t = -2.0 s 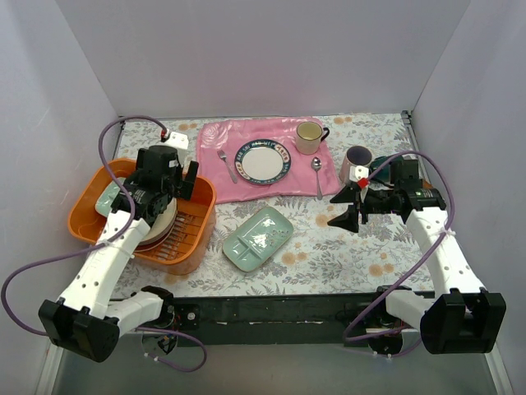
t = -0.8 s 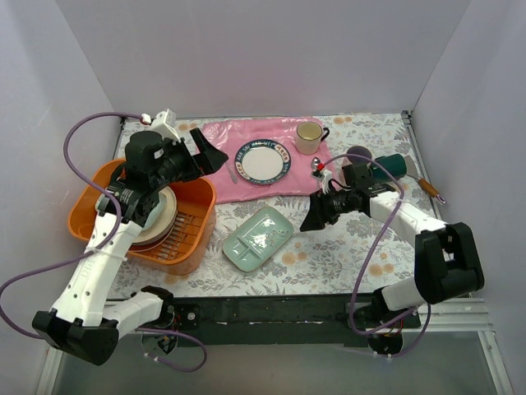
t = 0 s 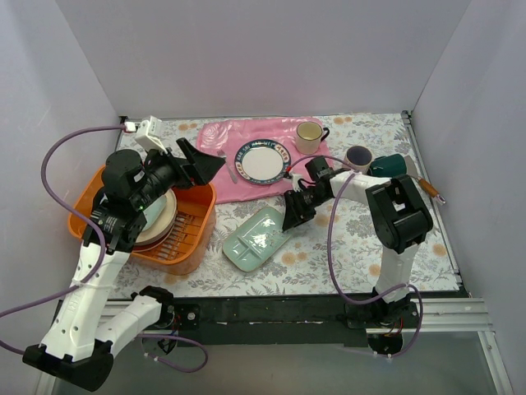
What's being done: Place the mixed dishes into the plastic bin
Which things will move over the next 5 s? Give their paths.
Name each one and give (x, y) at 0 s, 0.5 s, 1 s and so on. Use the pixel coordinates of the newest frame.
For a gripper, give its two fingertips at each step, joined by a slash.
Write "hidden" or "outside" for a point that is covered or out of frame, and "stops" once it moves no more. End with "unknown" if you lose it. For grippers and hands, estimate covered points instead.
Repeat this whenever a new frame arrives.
light green rectangular divided plate: (258, 239) (259, 239) (292, 231) (304, 233) (302, 232) (301, 233) (301, 232) (300, 228) (298, 221) (293, 219) (279, 202)
robot's left gripper: (200, 162)/(224, 159) (213, 167)/(234, 171) (257, 189)/(273, 207) (281, 234)/(282, 270) (283, 242)/(276, 275) (280, 242)/(276, 263) (280, 252)/(279, 254) (283, 248)/(282, 250) (284, 242)/(283, 245) (279, 239)/(278, 242) (272, 236)/(272, 238)
robot's right gripper: (283, 228)/(289, 227) (287, 225)/(287, 225) (315, 213)/(315, 213) (325, 214)/(325, 214) (323, 214)/(323, 214) (322, 216)/(322, 216) (325, 214)/(325, 214) (322, 213)/(323, 212) (318, 215)/(320, 214) (317, 204)/(319, 201) (336, 181)/(341, 179)

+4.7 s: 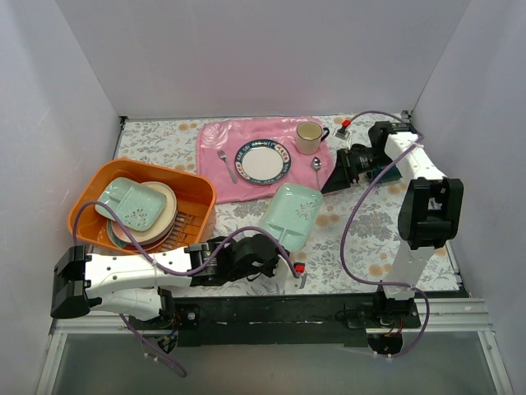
light green rectangular divided plate: (290, 217) (268, 188) (240, 166) (192, 175) (147, 188) (133, 195) (131, 198) stops
robot's left gripper: (276, 240)/(276, 243) (271, 221)/(272, 224) (253, 192)/(255, 194) (214, 191)/(217, 193) (170, 202)/(172, 203) (155, 204)/(157, 205) (152, 212)/(155, 213) (142, 206)/(158, 214) (135, 192)/(167, 203) (148, 179)/(183, 184) (166, 173)/(200, 174)
robot's right gripper: (321, 190)/(325, 187) (340, 184)/(347, 179) (346, 181)/(355, 166) (345, 188)/(357, 166) (342, 195)/(352, 175) (342, 197)/(352, 177) (341, 199)/(351, 179) (341, 201)/(351, 181) (341, 201)/(351, 181) (342, 200)/(352, 180) (346, 194)/(358, 173)

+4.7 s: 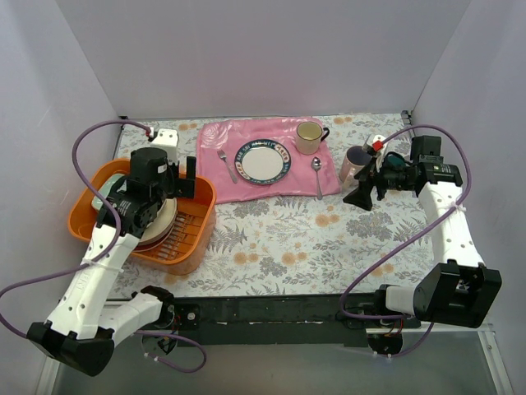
pink mug with dark interior: (356, 165) (356, 165) (356, 165) (356, 165) (356, 165) (355, 168) (355, 171) (356, 174) (349, 185) (337, 194) (332, 196)
robot's left gripper: (154, 176)/(189, 180) (172, 170)/(205, 170) (191, 172)/(218, 169) (197, 175)/(222, 170) (199, 180)/(223, 174) (203, 178)/(226, 173) (210, 177)/(230, 172) (231, 186)/(246, 173) (279, 190)/(301, 175) (302, 196)/(330, 182) (303, 202)/(324, 195)
robot's right gripper: (343, 198)/(354, 177) (348, 192)/(361, 171) (356, 178)/(375, 161) (365, 161)/(389, 155) (367, 155)/(379, 153) (368, 157)/(371, 156) (369, 157)/(369, 157) (374, 157)/(374, 157) (366, 169)/(366, 169) (351, 178)/(351, 178) (346, 178)/(346, 178)

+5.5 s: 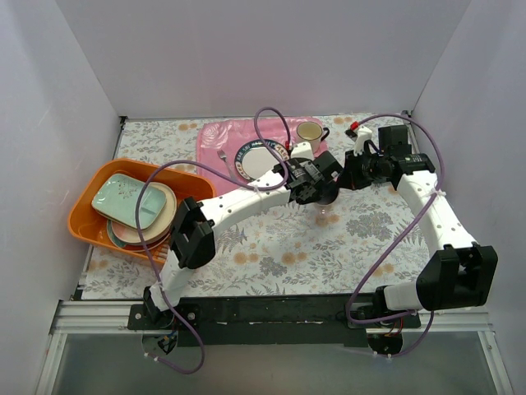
pink mug with dark interior: (324, 198) (310, 202) (288, 188) (255, 174) (220, 167) (204, 172) (197, 182) (189, 192) (193, 203) stops
robot's left gripper: (309, 197)/(311, 196) (288, 203)/(290, 203) (274, 185)/(276, 185) (232, 169)/(234, 169) (200, 163)/(202, 163) (175, 161)/(177, 161) (166, 172)/(168, 171) (165, 189)/(167, 189) (176, 202)/(178, 202) (177, 210)/(179, 209) (168, 207)/(191, 199)
robot's right gripper: (337, 184)/(337, 184) (324, 188)/(329, 181) (327, 186)/(330, 175) (328, 189)/(332, 177) (329, 191)/(333, 180) (330, 192)/(334, 181) (330, 193)/(334, 182) (330, 193)/(334, 182) (330, 195)/(334, 184) (331, 195)/(335, 183) (355, 180)/(363, 172)

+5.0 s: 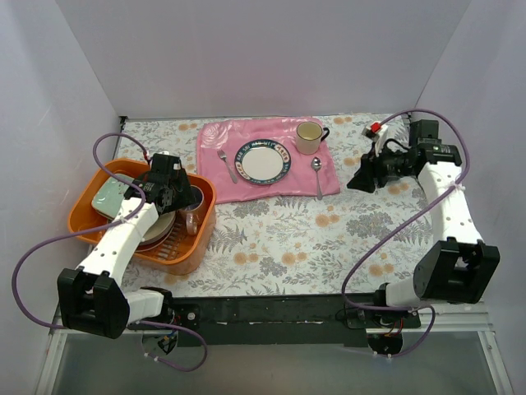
dark green mug: (388, 168) (388, 168) (387, 168) (386, 169) (383, 170) (380, 169) (383, 173) (378, 177) (362, 187) (337, 205) (320, 221)
robot's left gripper: (170, 207)/(189, 201) (167, 193)/(196, 181) (176, 185)/(204, 172) (183, 180)/(209, 166) (183, 179)/(209, 165) (182, 178)/(208, 165) (182, 179)/(207, 165) (185, 181)/(208, 168) (192, 182)/(213, 169) (217, 193)/(234, 180) (251, 209)/(271, 221)
robot's right gripper: (347, 185)/(355, 175) (393, 170)/(410, 164) (400, 163)/(420, 160) (388, 162)/(405, 161) (381, 167)/(392, 168) (379, 169)/(381, 169) (380, 176)/(382, 176) (377, 179)/(379, 179) (360, 193)/(361, 192) (340, 216)/(340, 214) (333, 231)/(331, 229)

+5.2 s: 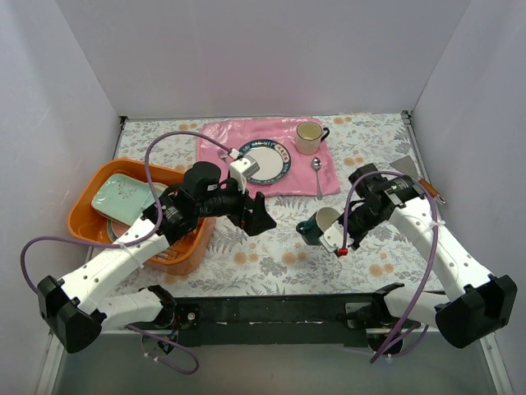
dark green mug: (318, 226) (316, 236) (313, 237) (305, 235) (297, 234) (254, 209) (212, 191) (184, 204) (182, 220) (182, 231) (181, 235)
robot's left gripper: (258, 206)/(277, 224) (279, 189)/(303, 198) (292, 218)/(318, 227) (302, 224)/(306, 226) (287, 221)/(290, 222) (251, 199)/(253, 199) (194, 181)/(198, 181) (159, 197)/(162, 197) (166, 212)/(169, 213) (168, 222)/(171, 223) (171, 228)/(173, 229)
robot's right gripper: (332, 239)/(331, 237) (331, 246)/(329, 245) (328, 246)/(327, 245) (324, 245)/(322, 243) (315, 240)/(306, 227) (318, 216)/(313, 189) (329, 200)/(334, 175) (333, 196)/(340, 172) stops

